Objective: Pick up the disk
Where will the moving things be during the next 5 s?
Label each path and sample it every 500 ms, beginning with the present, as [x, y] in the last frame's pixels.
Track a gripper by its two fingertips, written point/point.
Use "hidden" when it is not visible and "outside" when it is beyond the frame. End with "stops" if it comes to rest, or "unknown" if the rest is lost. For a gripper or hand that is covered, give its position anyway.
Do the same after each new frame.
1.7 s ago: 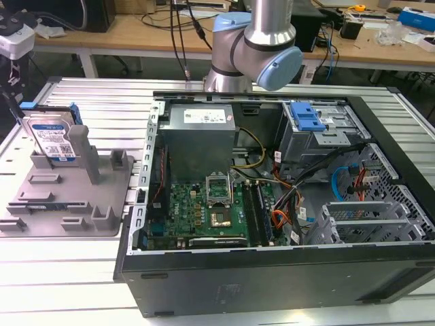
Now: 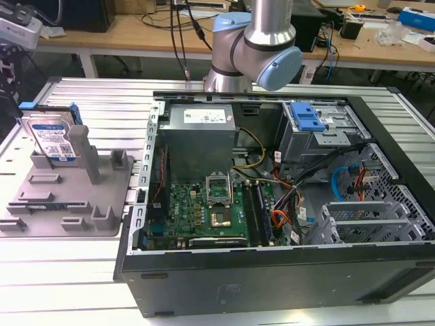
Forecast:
gripper: outside outside outside outside [5, 103]/outside [12, 95]/outside [20, 87]/[9, 99] [16, 89]/[6, 102] [15, 90]/[5, 103] [16, 92]/[6, 105] [17, 95]/[7, 108]

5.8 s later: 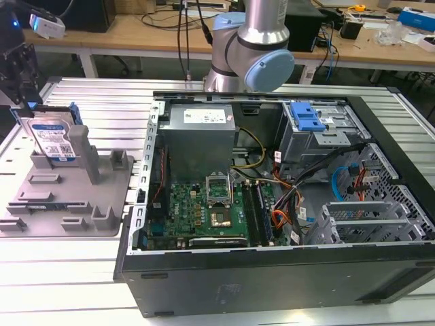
hard disk in blue caddy: [52, 134] [52, 134] [52, 134] [52, 134] [52, 134] [52, 134] [52, 134] [52, 134] [52, 134] [51, 131] [48, 125]
gripper: [20, 101]/[11, 114] [21, 103]/[12, 116] [22, 105]/[13, 118] [23, 108]/[14, 121] [24, 110]/[16, 123] [25, 112]/[16, 125] [25, 113]/[17, 125] [25, 115]/[18, 125] [25, 116]/[18, 125] [25, 116]/[18, 125] [22, 111]/[16, 120]

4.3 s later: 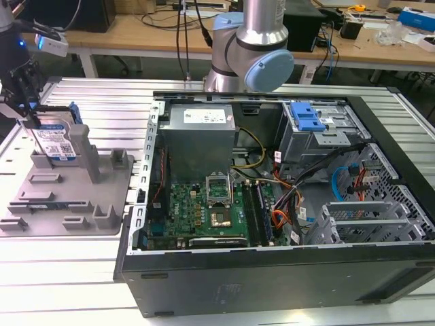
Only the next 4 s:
hard disk in blue caddy: [52, 134] [50, 127] [47, 121] [42, 110] [36, 99] [29, 80] [21, 61] [16, 49] [14, 42]
gripper: [25, 116]/[18, 125] [24, 115]/[18, 125] [18, 104]/[11, 113] [7, 87]/outside outside outside outside outside outside

